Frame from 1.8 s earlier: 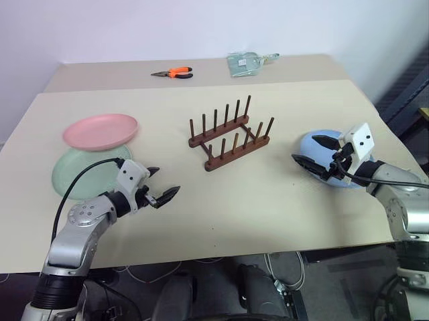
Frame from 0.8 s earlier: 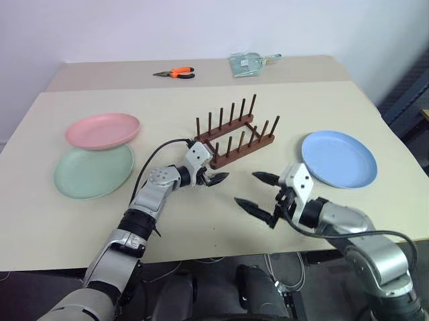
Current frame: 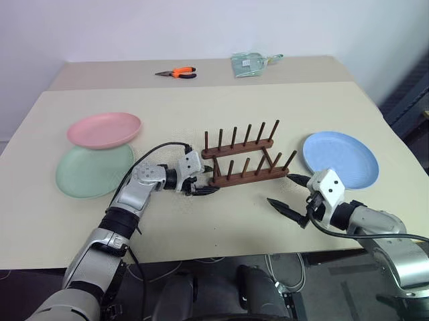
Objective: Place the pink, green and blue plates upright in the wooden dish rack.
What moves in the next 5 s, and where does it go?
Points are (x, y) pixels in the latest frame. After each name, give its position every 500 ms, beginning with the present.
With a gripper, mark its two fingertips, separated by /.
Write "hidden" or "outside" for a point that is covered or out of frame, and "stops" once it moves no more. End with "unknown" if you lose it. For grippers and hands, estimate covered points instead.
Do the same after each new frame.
wooden dish rack: (246, 159) (243, 152) (240, 145) (238, 141) stops
pink plate: (101, 132) (101, 132) (101, 132) (101, 132) (101, 132) (101, 129) (159, 105) (232, 77) (270, 62) (285, 71) (281, 100)
left gripper: (214, 169)/(221, 188) (212, 167)/(218, 180) (210, 164)/(216, 171) (205, 168)/(209, 172) (109, 139)/(116, 134) (87, 139)/(91, 142) (133, 115)/(136, 118) (190, 82)/(194, 82) (159, 95)/(173, 98) (175, 136)/(189, 146) (198, 160)/(212, 178)
right gripper: (286, 175)/(267, 198) (280, 170)/(268, 187) (274, 164)/(269, 175) (268, 163)/(265, 170) (261, 157)/(248, 176) (260, 154)/(243, 177) (246, 147)/(238, 150) (229, 137)/(231, 115) (271, 99)/(263, 99) (290, 88)/(282, 90) (293, 88)/(284, 89)

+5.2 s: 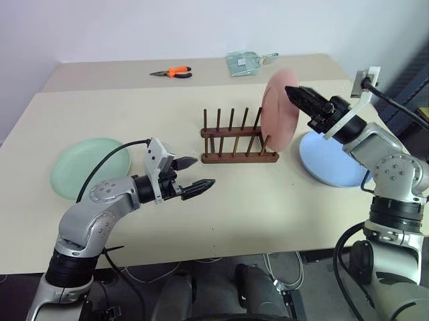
pink plate: (280, 110) (280, 117) (282, 117) (281, 117) (279, 116) (279, 116) (278, 116) (282, 118) (288, 120) (283, 118) (278, 116)
green plate: (92, 170) (93, 169) (111, 157) (153, 131) (195, 105) (220, 84) (249, 66) (252, 90) (250, 96) (248, 106) (247, 116)
left gripper: (198, 159)/(216, 181) (115, 141)/(135, 145) (75, 163)/(82, 166) (114, 131)/(120, 133) (153, 100)/(158, 100) (161, 99)/(173, 101) (163, 133)/(184, 144) (191, 152)/(209, 167) (193, 154)/(211, 169) (195, 156)/(213, 171) (197, 157)/(214, 173)
right gripper: (295, 87)/(285, 87) (293, 78)/(274, 96) (218, 125)/(208, 157) (218, 129)/(209, 144) (218, 133)/(211, 130) (225, 113)/(219, 109) (254, 73)/(243, 73) (255, 85)/(247, 85) (255, 84)/(245, 84) (258, 81)/(243, 83) (260, 78)/(241, 82)

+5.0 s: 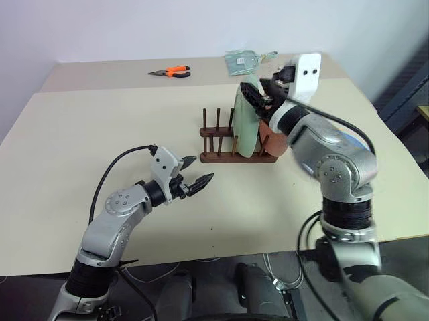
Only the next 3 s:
blue plate: (337, 159) (343, 160) (339, 158) (381, 110) (262, 32) (211, 88) (212, 111)
left gripper: (197, 157)/(214, 173) (204, 160)/(220, 177) (214, 165)/(228, 186) (212, 167)/(226, 187) (197, 161)/(211, 179) (182, 160)/(197, 177) (183, 161)/(198, 178)
right gripper: (260, 78)/(241, 82) (357, 90)/(325, 111) (320, 165)/(302, 176) (354, 114)/(345, 123) (268, 19)/(258, 21) (214, 60)/(206, 60) (215, 74)/(207, 75)

